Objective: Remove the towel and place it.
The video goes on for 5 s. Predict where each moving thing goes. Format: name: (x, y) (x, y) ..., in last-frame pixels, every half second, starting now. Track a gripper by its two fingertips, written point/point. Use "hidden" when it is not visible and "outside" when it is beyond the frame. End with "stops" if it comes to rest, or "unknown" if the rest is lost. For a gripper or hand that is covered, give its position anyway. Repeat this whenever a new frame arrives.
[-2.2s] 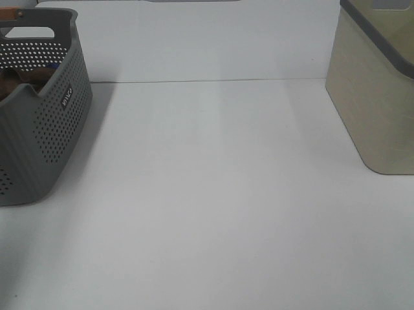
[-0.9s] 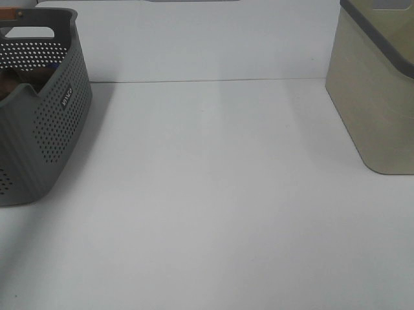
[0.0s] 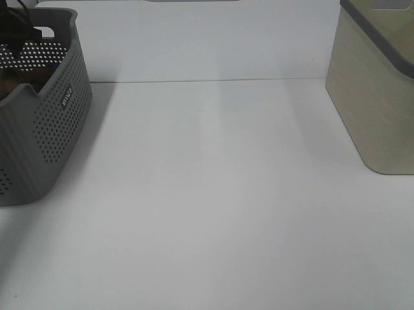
brown towel: (21, 85) (21, 85) (21, 85) (21, 85) (19, 82) (24, 61) (33, 47) (83, 54) (162, 71) (195, 78) (199, 80)
left gripper: (0, 57)/(16, 59) (0, 57)/(2, 56) (0, 77)/(10, 79) (1, 76)/(6, 76) (1, 59)/(3, 59) outside outside outside outside outside outside
right gripper: outside outside outside outside outside outside outside outside outside (322, 120)/(345, 103) (294, 119)/(314, 108)

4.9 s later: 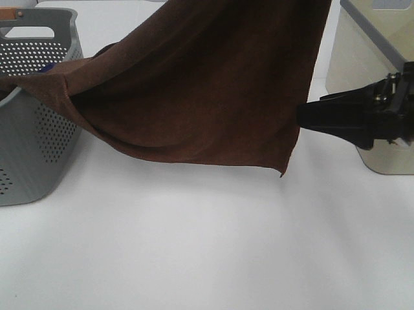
brown towel: (199, 81) (199, 77) (203, 76) (203, 78) (201, 85) (229, 68) (265, 64) (261, 63) (242, 67) (227, 42) (223, 51)
right gripper: (298, 116)/(320, 103) (283, 127)/(301, 120) (278, 130)/(292, 125) (286, 115)/(289, 112) (299, 89)/(301, 85) (332, 50)/(332, 46) outside outside outside outside outside

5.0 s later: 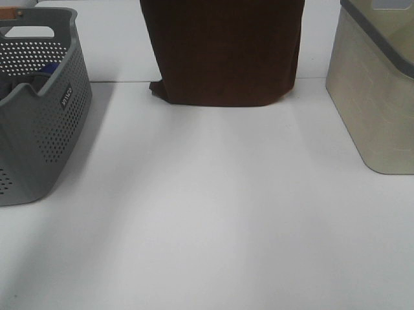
brown towel: (223, 51) (233, 60) (246, 65) (249, 97) (237, 143) (224, 177) (222, 199) (225, 216) stops
left gripper: outside outside outside (123, 57)/(131, 57) (97, 161)/(106, 161) (77, 240)/(88, 241) (62, 269)/(86, 279) (35, 261)/(105, 302) (69, 188)/(129, 213) (85, 138)/(138, 154) (99, 92)/(144, 99)
right gripper: outside outside outside (345, 61)/(349, 63) (359, 154)/(365, 158) (377, 219)/(383, 225) (385, 233)/(399, 243) (369, 225)/(412, 244) (353, 154)/(395, 167) (321, 102)/(360, 108) (287, 52)/(323, 52)

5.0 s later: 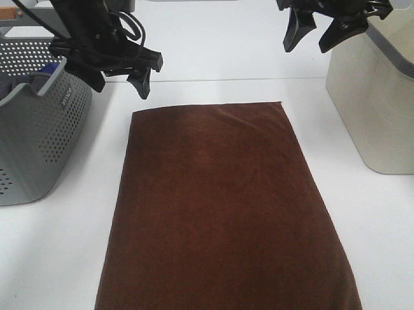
brown towel: (225, 216) (225, 216) (225, 216) (225, 216) (225, 216) (227, 215) (229, 213) (227, 210) (223, 201) (218, 193) (214, 188)
left gripper: (99, 92)/(144, 99) (124, 89)/(158, 94) (133, 93)/(166, 97) (134, 92)/(167, 97) (134, 93)/(167, 97) (133, 96)/(166, 100) (137, 108)/(167, 111) (145, 112)/(167, 113) (146, 89)/(161, 90) (147, 66)/(154, 67) (148, 61)/(152, 61)
right gripper: (287, 52)/(323, 52) (270, 78)/(295, 75) (270, 104)/(292, 101) (270, 112)/(287, 109) (274, 114)/(283, 112) (281, 110)/(284, 110) (288, 102)/(291, 102) (287, 96)/(290, 95) (284, 75)/(287, 75) (281, 55)/(285, 55) (275, 55)/(279, 55)

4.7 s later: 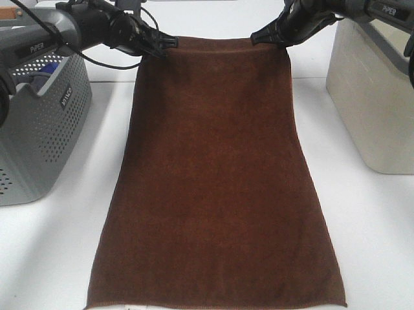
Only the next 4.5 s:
left gripper: (148, 56)/(151, 56) (149, 65)/(152, 66) outside outside outside outside outside outside outside outside
right gripper: (279, 45)/(283, 45) (271, 64)/(275, 64) (275, 48)/(292, 48) (283, 25)/(316, 24) (294, 13)/(340, 11) (334, 76)/(366, 79) (374, 138)/(393, 146) (406, 189)/(413, 200) outside outside

